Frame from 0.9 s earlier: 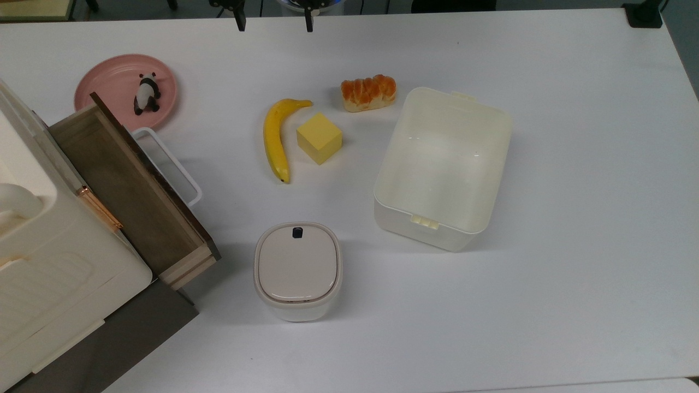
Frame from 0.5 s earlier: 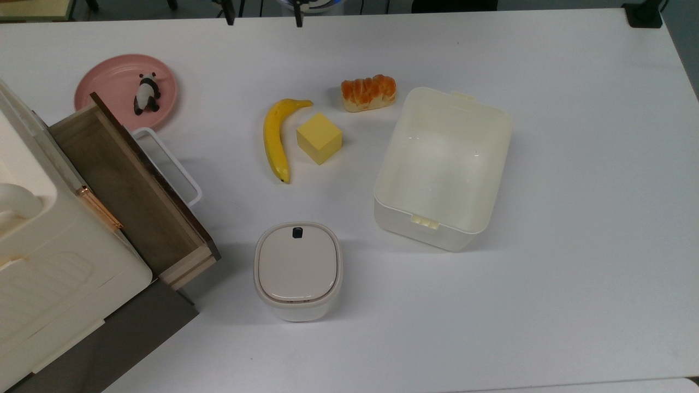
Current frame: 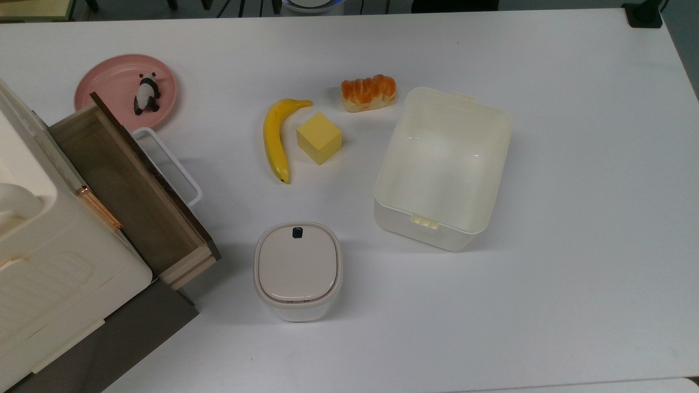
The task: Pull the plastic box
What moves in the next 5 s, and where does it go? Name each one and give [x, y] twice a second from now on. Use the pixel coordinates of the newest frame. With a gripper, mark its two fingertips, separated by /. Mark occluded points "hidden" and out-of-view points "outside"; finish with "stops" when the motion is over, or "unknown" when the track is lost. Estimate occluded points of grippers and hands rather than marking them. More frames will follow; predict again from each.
gripper: [212, 7]/[275, 11] [211, 20]/[272, 24] [270, 50]/[331, 48] [340, 73]/[402, 59] [399, 91]/[440, 62] [388, 115]/[417, 80] [402, 142]/[427, 106] [406, 153]/[426, 116] [402, 161]/[420, 124] [394, 164]/[411, 126] [383, 164]/[400, 127]

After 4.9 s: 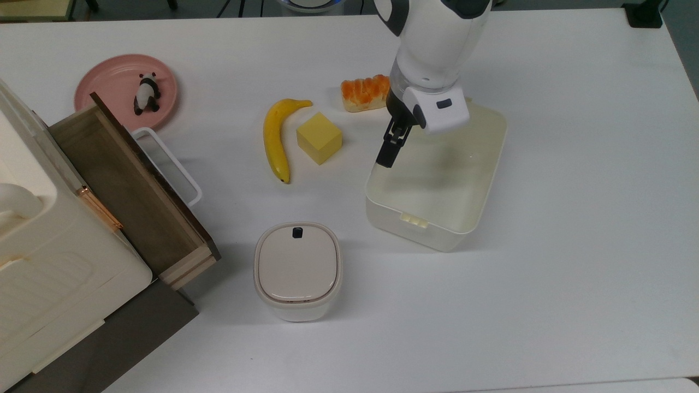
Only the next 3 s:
translucent white plastic box: [436, 169] [413, 166] [402, 161] [396, 158] stops
gripper: [385, 164]/[402, 127] [362, 160]/[380, 122] [345, 151]/[366, 114] [340, 149]/[361, 113] [346, 123]/[385, 96] [289, 54]/[350, 51] [250, 47]/[309, 58]

